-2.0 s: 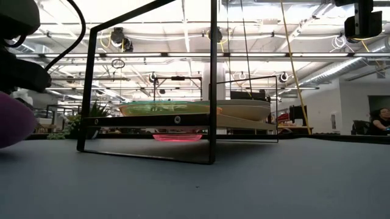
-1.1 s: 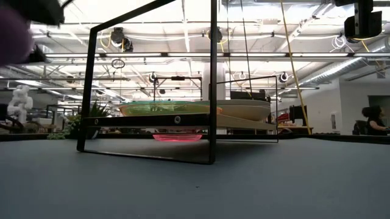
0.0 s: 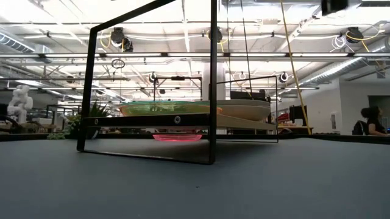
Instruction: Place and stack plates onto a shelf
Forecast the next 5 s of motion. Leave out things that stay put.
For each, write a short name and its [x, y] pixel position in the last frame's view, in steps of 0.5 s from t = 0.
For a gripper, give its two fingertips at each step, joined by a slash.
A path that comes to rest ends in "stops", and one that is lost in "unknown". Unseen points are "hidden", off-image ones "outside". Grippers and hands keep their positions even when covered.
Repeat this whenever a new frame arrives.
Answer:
purple plate: hidden [189, 1] [206, 9] [212, 7] [218, 5] [224, 4] [230, 3] [234, 11] [237, 19] [236, 26] [229, 33]
robot's left gripper: outside [182, 6]/[182, 5] [177, 18]/[177, 18] [187, 10]/[187, 10] [190, 10]/[191, 9] [192, 5]/[193, 4] outside outside outside [171, 5]/outside [163, 17]/[176, 1]
robot's right gripper: outside outside outside outside outside outside outside [266, 8]/[266, 8] [271, 20]/[271, 20] [267, 36]/[267, 36] [250, 48]/[250, 48]

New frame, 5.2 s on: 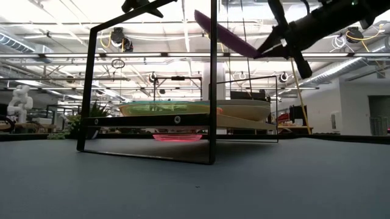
purple plate: [227, 36] [231, 62] [228, 68] [225, 76] [225, 90] [226, 92] [227, 94] [229, 98] stops
robot's left gripper: [163, 17]/[176, 1] [162, 19]/[176, 5] [167, 27]/[180, 14] [167, 27]/[180, 14] [166, 27]/[180, 14] [166, 28]/[180, 15] [160, 35]/[175, 23] [160, 43]/[174, 31] [159, 44]/[174, 32] [160, 71]/[174, 60] [156, 107]/[170, 97]
robot's right gripper: [253, 57]/[253, 57] [261, 78]/[261, 78] [252, 73]/[252, 73] [256, 90]/[256, 90] [259, 99]/[259, 99] [261, 101]/[261, 102] [262, 98]/[263, 99] [263, 98]/[266, 101] [269, 88]/[277, 95] [268, 63]/[274, 72] [265, 55]/[271, 63]

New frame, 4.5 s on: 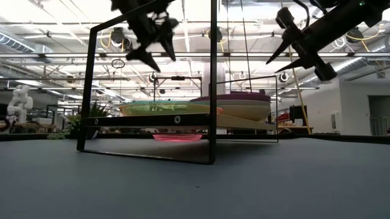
translucent pink plate: [177, 137] [177, 137] [177, 137] [177, 137] [177, 137] [178, 137] [179, 137] [180, 137] [180, 137] [179, 124] [175, 91]
robot's left gripper: [160, 71]/[174, 60] [156, 107]/[170, 97] [153, 127]/[167, 118] [146, 134]/[161, 126] [148, 141]/[160, 135] [155, 139]/[166, 132] [158, 138]/[163, 135] [158, 138]/[161, 136] [160, 137]/[160, 137] [159, 123]/[159, 123] [154, 93]/[154, 93]
robot's right gripper: [268, 63]/[274, 72] [265, 55]/[271, 63] stops

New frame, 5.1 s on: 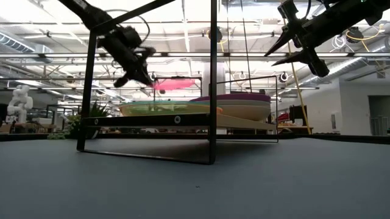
translucent pink plate: [174, 84] [173, 57] [171, 31] [172, 36] [173, 52] [171, 80] [170, 89] [168, 93] [170, 104] stops
robot's left gripper: [153, 86]/[153, 86] [147, 60]/[147, 60] [150, 42]/[150, 42] [150, 40]/[150, 40] [154, 62]/[154, 61] [154, 81]/[154, 81] [154, 84]/[154, 84] [152, 92]/[153, 91] [156, 94]/[157, 91] [164, 80]/[166, 74] [164, 49]/[164, 43]
robot's right gripper: [266, 56]/[271, 64] [268, 59]/[268, 59] [268, 57]/[268, 57] [266, 54]/[266, 54] [265, 53]/[265, 53] [265, 53]/[265, 53] [265, 53]/[265, 53] [266, 53]/[266, 53] [266, 53]/[266, 53] [266, 51]/[266, 51] [261, 39]/[261, 39]

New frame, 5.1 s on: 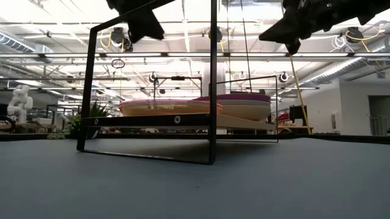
robot's left gripper: [163, 40]/[163, 35] [146, 4]/[146, 3] outside [118, 19]/[118, 19] [107, 34]/[107, 34] [99, 51]/[99, 51] [92, 46]/[92, 46] [90, 50]/[90, 50] stops
robot's right gripper: [260, 38]/[260, 38] [259, 15]/[259, 15] [263, 6]/[263, 6] [270, 27]/[270, 27] [281, 52]/[281, 52] [287, 67]/[287, 67] [288, 65]/[288, 65] [295, 67]/[295, 67] [300, 70]/[300, 70] [302, 67]/[302, 67] [309, 63]/[309, 63]

